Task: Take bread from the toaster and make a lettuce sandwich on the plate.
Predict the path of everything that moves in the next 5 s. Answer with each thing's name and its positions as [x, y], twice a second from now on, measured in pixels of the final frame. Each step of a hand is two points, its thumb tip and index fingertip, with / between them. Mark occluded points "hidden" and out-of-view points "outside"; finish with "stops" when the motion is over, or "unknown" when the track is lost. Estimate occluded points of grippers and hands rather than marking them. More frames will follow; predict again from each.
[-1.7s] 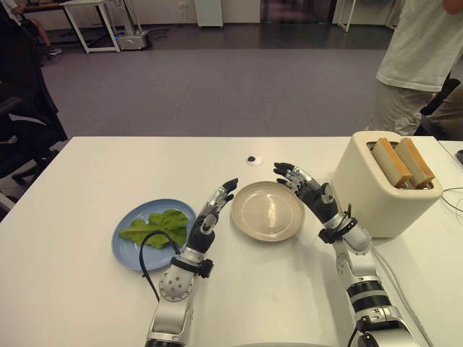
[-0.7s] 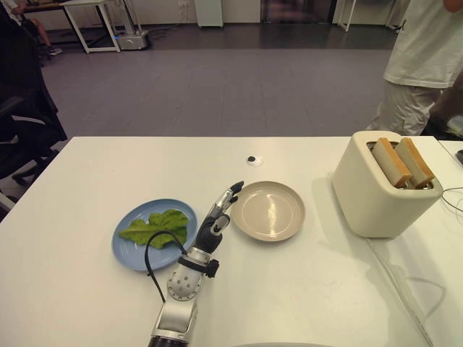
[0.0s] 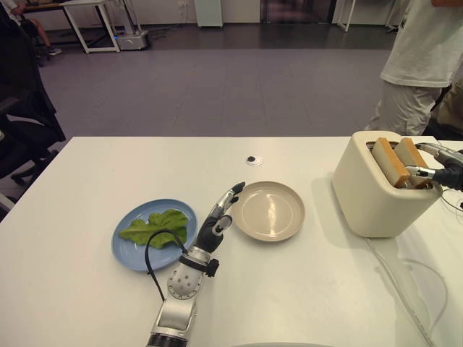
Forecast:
slice of bread: [411, 167] [410, 167] [408, 158] [403, 116] [303, 163] [263, 201] [266, 208] [270, 213] stops
green lettuce leaf: [158, 229] [158, 229] [158, 229] [158, 229] [158, 229] [158, 229] [159, 230] [161, 231] [202, 218] [243, 205] [264, 203]
left robot hand: [229, 218]/[245, 183] [229, 220]/[243, 185] [228, 222]/[243, 186] [229, 224]/[244, 187] [217, 216]/[231, 179] [188, 204]/[189, 167] [160, 213]/[157, 183] [137, 236]/[139, 219] [181, 215]/[183, 201] [225, 194]/[228, 183] [249, 188]/[250, 177]
right robot hand: [407, 168]/[416, 146] [409, 167]/[416, 149] [413, 157]/[416, 140] [423, 108]/[418, 87] [316, 157]/[308, 140] [271, 203]/[262, 188] [277, 220]/[265, 194] [284, 233]/[268, 194] [289, 226]/[277, 189] [295, 219]/[287, 184] [295, 216]/[289, 181]

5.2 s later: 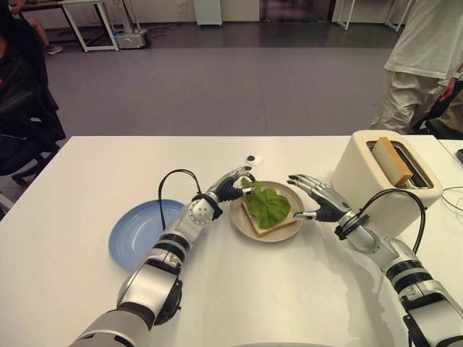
slice of bread: [389, 166] [389, 166] [388, 166] [387, 166] [388, 166] [388, 164] [388, 134] [341, 126] [264, 184] [262, 197] [262, 201]
left robot hand: [252, 189]/[254, 179] [251, 191]/[249, 169] [232, 212]/[240, 177] [233, 215]/[239, 181] [231, 218]/[238, 184] [231, 220]/[237, 186] [231, 221]/[236, 188] [232, 222]/[237, 189] [234, 223]/[239, 190] [236, 224]/[241, 191] [237, 233]/[238, 197]
right robot hand: [294, 216]/[287, 181] [313, 203]/[308, 165] [389, 158]/[394, 117] [378, 176]/[382, 148] [382, 179]/[392, 153] [387, 177]/[397, 154] [399, 135]/[404, 116] [357, 120]/[359, 101] [272, 191]/[263, 165] [270, 223]/[251, 188] [288, 230]/[266, 188]

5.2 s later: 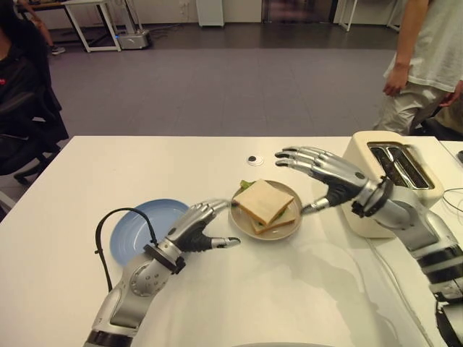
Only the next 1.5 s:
slice of bread: [268, 210] [267, 211] [267, 187] [267, 187]
slice of bread: [263, 201] [261, 202] [263, 177] [263, 177]
green lettuce leaf: [264, 203] [262, 204] [263, 180] [263, 180]
beige plate: [266, 210] [265, 210] [265, 185] [265, 185]
left robot hand: [239, 241]/[236, 204] [250, 253]/[253, 245] [240, 219]/[243, 210] [224, 234]/[237, 181]
right robot hand: [302, 212]/[276, 163] [290, 262]/[285, 253] [276, 231]/[276, 222] [322, 219]/[271, 169]

